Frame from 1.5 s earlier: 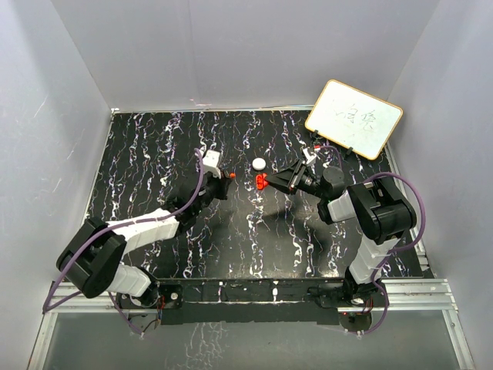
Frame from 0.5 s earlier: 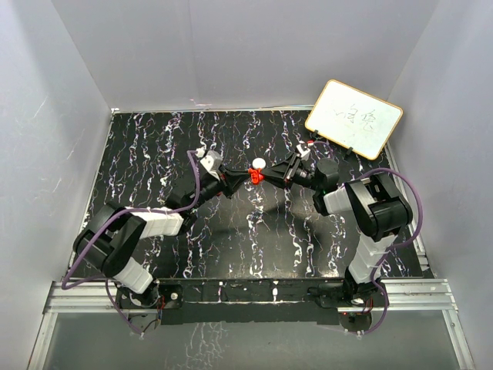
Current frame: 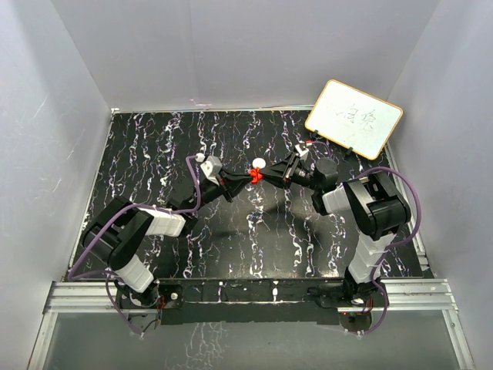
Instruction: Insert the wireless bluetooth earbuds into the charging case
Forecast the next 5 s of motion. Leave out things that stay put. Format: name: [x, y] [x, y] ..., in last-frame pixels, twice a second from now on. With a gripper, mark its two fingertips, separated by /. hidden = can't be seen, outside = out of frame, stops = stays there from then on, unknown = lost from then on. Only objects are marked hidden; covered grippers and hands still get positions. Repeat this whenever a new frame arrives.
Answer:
robot's left gripper: [252, 176]/[253, 177] [253, 177]/[253, 179] [253, 177]/[254, 179] [253, 176]/[254, 177] [253, 175]/[253, 176] [252, 175]/[253, 176] [252, 175]/[253, 176] [251, 174]/[253, 176] [251, 173]/[253, 176] [247, 169]/[249, 173] [217, 153]/[235, 159]

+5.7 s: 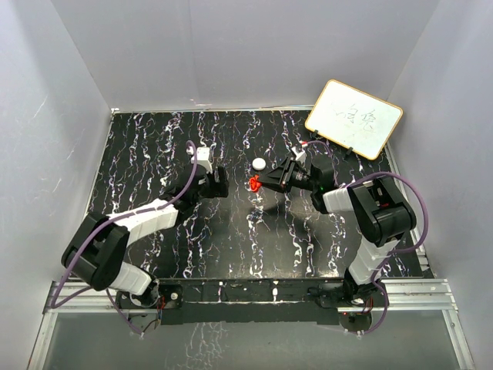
robot's left gripper: [207, 182]/[228, 182] [210, 187]/[232, 187] [214, 189]/[235, 191] [224, 187]/[244, 190] [226, 186]/[245, 189] [220, 186]/[240, 189] [222, 187]/[242, 192] [225, 190]/[245, 195] [226, 193]/[245, 197] [218, 181]/[238, 185] [213, 195]/[233, 194]

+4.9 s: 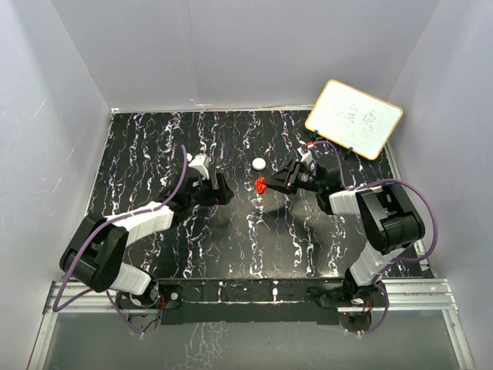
robot's left gripper: [212, 195]/[233, 194] [214, 198]/[234, 196] [214, 201]/[235, 198] [216, 196]/[236, 193] [216, 192]/[236, 190] [212, 191]/[227, 191] [214, 190]/[225, 191] stops

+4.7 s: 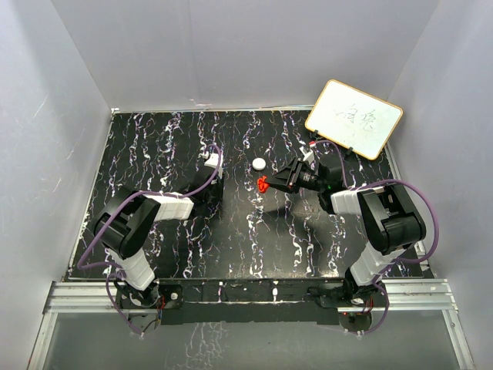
robot's left gripper: [216, 189]/[222, 190] [216, 189]/[221, 190] [216, 190]/[222, 191] [217, 190]/[221, 191] [220, 184]/[224, 185] [231, 171]/[235, 173] [243, 164]/[247, 167] [246, 166]/[250, 169] [248, 170]/[252, 173] stops

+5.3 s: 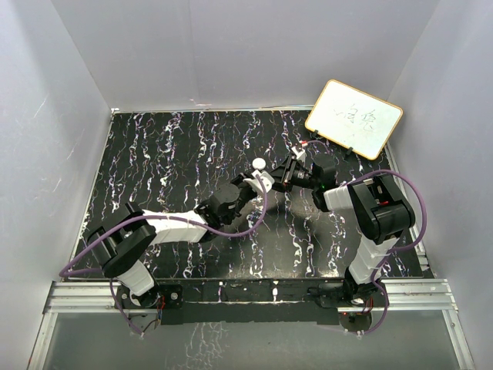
red charging case: [260, 181] [266, 181] [268, 184] [269, 185] [268, 186] [266, 188] [265, 191] stops
red earbud: hidden [263, 179] [265, 182] [266, 183] [265, 183] [263, 186] [262, 189] stops
robot's left gripper: [251, 170]/[254, 173] [233, 170]/[237, 172] [233, 185]/[236, 187] [226, 197]/[229, 199] [226, 197]/[230, 199] [227, 197]/[230, 199] [226, 198]/[229, 200] [224, 197]/[231, 201] [217, 191]/[229, 196] [215, 191]/[227, 194] [220, 195]/[231, 197]
robot's right gripper: [259, 179]/[259, 182] [268, 177]/[270, 179] [271, 180]/[272, 183] [271, 180]/[272, 183] [270, 182]/[272, 184] [267, 186]/[268, 188] stops

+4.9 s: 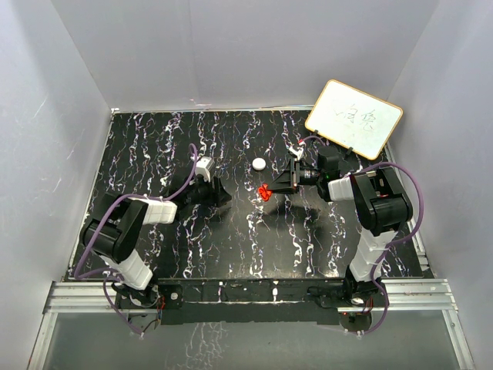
robot's left gripper: [220, 195]/[231, 197] [220, 199]/[231, 201] [218, 200]/[229, 202] [217, 200]/[226, 202] [218, 205]/[228, 207] [220, 203]/[230, 205] [222, 201]/[230, 204] [224, 201]/[229, 202] [223, 201]/[226, 202] [214, 186]/[218, 188] [212, 187]/[215, 189]

